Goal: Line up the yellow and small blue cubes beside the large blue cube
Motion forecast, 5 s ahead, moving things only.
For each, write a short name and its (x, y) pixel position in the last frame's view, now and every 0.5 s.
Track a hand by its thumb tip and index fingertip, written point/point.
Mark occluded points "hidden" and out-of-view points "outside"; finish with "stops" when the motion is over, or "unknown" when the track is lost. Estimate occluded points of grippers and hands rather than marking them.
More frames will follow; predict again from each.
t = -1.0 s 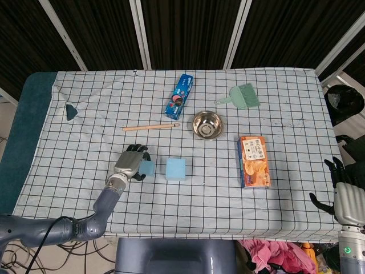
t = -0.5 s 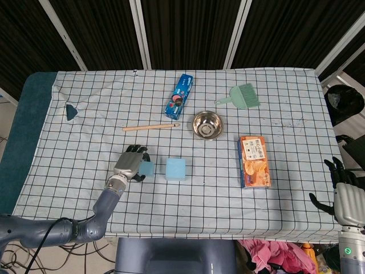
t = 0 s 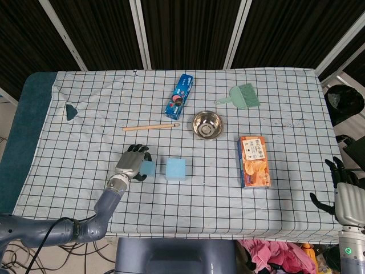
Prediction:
small blue cube: (148, 168) (154, 168) (160, 170) stops
left robot hand: (145, 176)/(150, 160) (152, 176)/(156, 160) (158, 178)/(163, 162) (158, 177)/(163, 161) (159, 180)/(165, 155) (148, 180)/(155, 149) (116, 180)/(121, 154) (110, 176)/(114, 158) (120, 175)/(124, 162) (120, 172)/(124, 162) (127, 172)/(132, 161)

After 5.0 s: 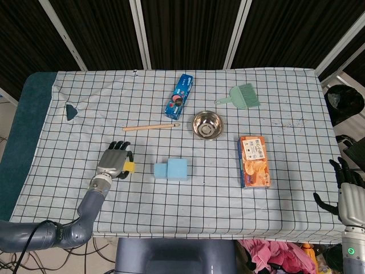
yellow cube: (129, 167) (142, 171) (148, 171) (149, 171) (150, 171) (150, 171) (150, 171) (150, 171) (152, 172) stops
left robot hand: (127, 172)/(132, 161) (141, 176)/(144, 166) (146, 176)/(149, 165) (148, 176)/(152, 165) (148, 177)/(151, 163) (145, 179)/(149, 158) (127, 188)/(132, 167) (133, 191)/(140, 169) (139, 193)/(146, 172) (140, 192)/(147, 170) (117, 182)/(121, 150)

